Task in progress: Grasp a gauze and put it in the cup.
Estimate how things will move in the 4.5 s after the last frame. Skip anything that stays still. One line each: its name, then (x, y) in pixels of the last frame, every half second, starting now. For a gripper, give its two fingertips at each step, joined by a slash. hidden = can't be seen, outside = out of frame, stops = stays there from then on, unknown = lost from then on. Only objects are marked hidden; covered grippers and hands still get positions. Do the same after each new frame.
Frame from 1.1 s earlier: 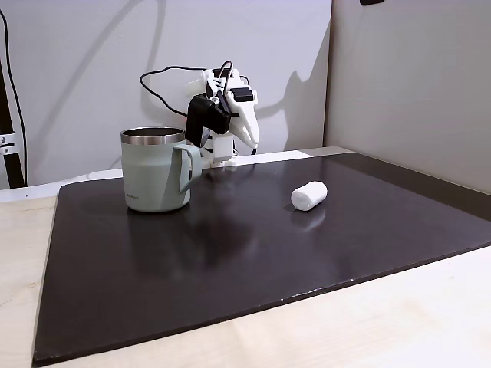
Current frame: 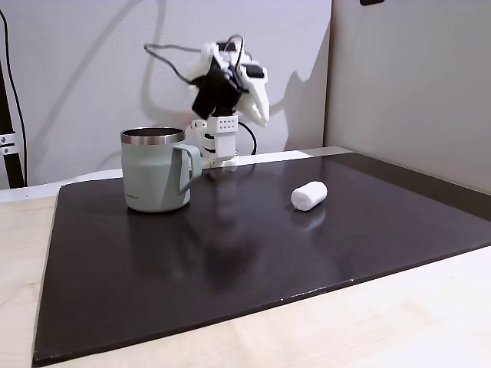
white gauze roll: (309, 195) (309, 195) (308, 195) (307, 195) (298, 188) (280, 144) (228, 66) (157, 67) (143, 95) (149, 122)
white robot gripper: (263, 127)/(267, 124) (280, 131)/(299, 120) (288, 162)/(312, 159) (296, 193)/(325, 199) (294, 189)/(313, 195) (278, 148)/(295, 153) (228, 78)/(246, 80) (164, 81)/(172, 84) (155, 106)/(158, 109) (155, 121)/(162, 120)

